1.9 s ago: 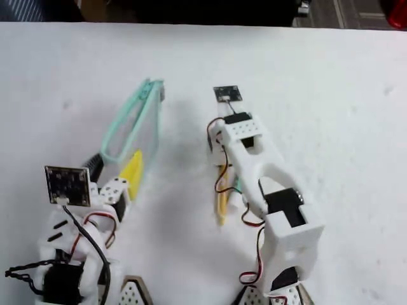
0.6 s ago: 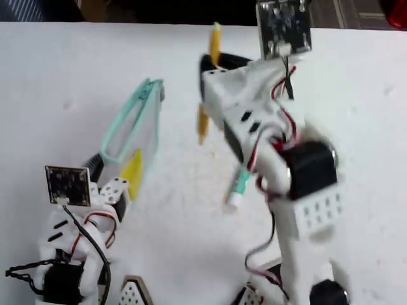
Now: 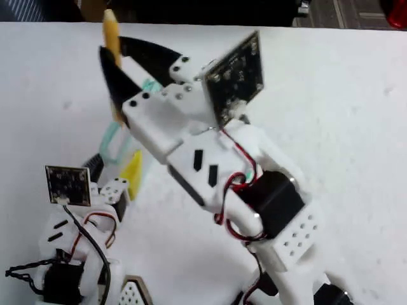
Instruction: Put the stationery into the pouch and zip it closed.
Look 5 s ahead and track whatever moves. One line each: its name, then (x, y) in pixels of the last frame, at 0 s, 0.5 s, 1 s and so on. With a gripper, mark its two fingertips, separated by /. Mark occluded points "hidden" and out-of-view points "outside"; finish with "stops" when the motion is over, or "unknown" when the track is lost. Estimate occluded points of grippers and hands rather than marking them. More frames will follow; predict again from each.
right gripper: (102, 46)/(118, 37) (111, 78)/(142, 63) (142, 89)/(182, 75) (205, 71)/(245, 65) (244, 111)/(267, 112) (240, 126)/(263, 126) (240, 130)/(261, 129) (240, 133)/(262, 132) (241, 135)/(263, 134) (241, 136)/(263, 134) (237, 137)/(258, 135)

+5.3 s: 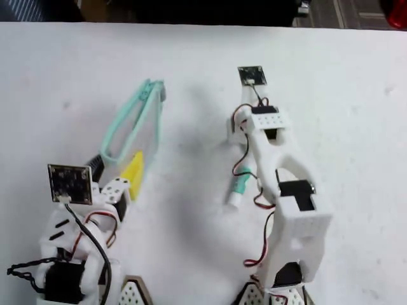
light blue eraser: (243, 139) (243, 139) (243, 139) (243, 139) (224, 127) (192, 107) (161, 87) (128, 98) (111, 118) hidden hidden
right gripper: (235, 137)/(256, 135) (235, 138)/(254, 136) (235, 139)/(253, 137) (236, 138)/(252, 137) (215, 124)/(232, 121) (181, 101)/(199, 95) (147, 78)/(166, 69) (113, 91)/(130, 81) (98, 110)/(116, 97) (114, 102)/(141, 82) (129, 94)/(165, 68)

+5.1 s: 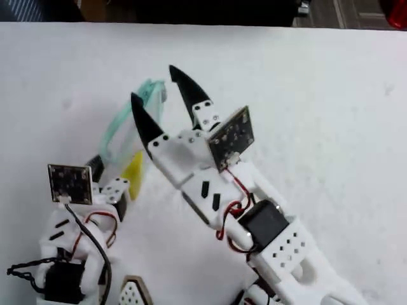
green and white glue stick: hidden (240, 184) (240, 184) (240, 184) (241, 184) (243, 183) (248, 188) (251, 179) (238, 154) (178, 133) (119, 94)
right gripper: (132, 92)/(170, 65) (221, 112)/(242, 107) (233, 173)/(252, 169) (233, 182)/(252, 180) (234, 182)/(251, 180) (235, 181)/(250, 180) (240, 182)/(255, 181) (242, 171)/(258, 169) (226, 144)/(243, 138) (160, 130)/(178, 112) (100, 92)/(118, 72)

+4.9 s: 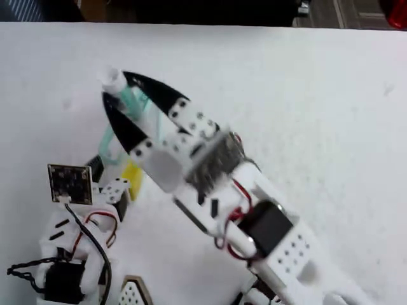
green and white glue stick: (123, 94) (103, 95) (125, 108) hidden hidden hidden hidden hidden hidden hidden hidden
right gripper: (104, 92)/(123, 71) (85, 91)/(101, 73) (110, 104)/(128, 90) (140, 97)/(166, 79) (153, 98)/(184, 80) (151, 114)/(183, 102) (146, 109)/(178, 97) (126, 119)/(156, 105) (118, 123)/(150, 110) (111, 126)/(143, 114) (113, 139)/(135, 126)

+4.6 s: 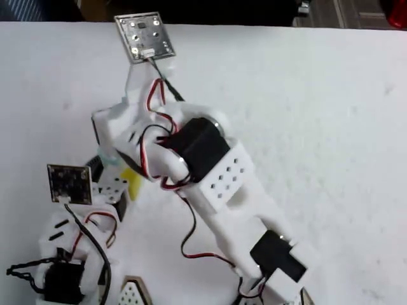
mesh pouch with teal zipper: (134, 135) (134, 135) (141, 136) (151, 137) (156, 112) (170, 64) (189, 102) (207, 141) (212, 152) stops
left gripper: (111, 149)/(142, 151) (111, 149)/(143, 152) (109, 152)/(148, 156) (101, 155)/(143, 157) (91, 152)/(125, 149) (89, 147)/(116, 145) (112, 154)/(139, 161) (135, 162)/(162, 178) (146, 166)/(175, 188) (154, 170)/(184, 197) (150, 163)/(167, 182)
right gripper: (109, 127)/(141, 114) (115, 138)/(135, 127) (135, 129)/(143, 123) (148, 118)/(156, 113) (153, 102)/(159, 95) (174, 73)/(178, 64) (187, 107)/(190, 98) (200, 141)/(201, 132) (202, 152)/(203, 143) (201, 158)/(203, 149) (200, 156)/(202, 147)

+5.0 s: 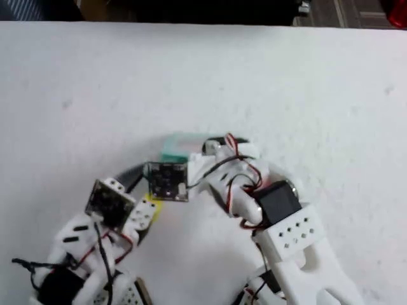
orange pen: hidden hidden hidden hidden hidden hidden (167, 196) (173, 181) (181, 163) (186, 152) hidden
mesh pouch with teal zipper: (213, 154) (213, 154) (212, 153) (211, 152) (201, 181) (190, 201) (181, 206) (186, 191) (194, 171) (196, 157) (188, 151)
left gripper: (150, 163)/(167, 182) (179, 186)/(195, 199) (178, 189)/(205, 214) (120, 168)/(151, 182) (104, 170)/(149, 200) (115, 179)/(157, 222) (136, 185)/(161, 230) (151, 180)/(169, 222) (164, 171)/(177, 210) (170, 164)/(180, 196) (166, 159)/(175, 179)
right gripper: (200, 156)/(202, 147) (200, 153)/(202, 144) (200, 151)/(202, 141) (199, 149)/(201, 139) (192, 186)/(191, 170) (185, 212)/(180, 193) (177, 218)/(171, 201) (183, 208)/(174, 181) (192, 193)/(181, 153) (195, 180)/(188, 135) (191, 170)/(194, 130)

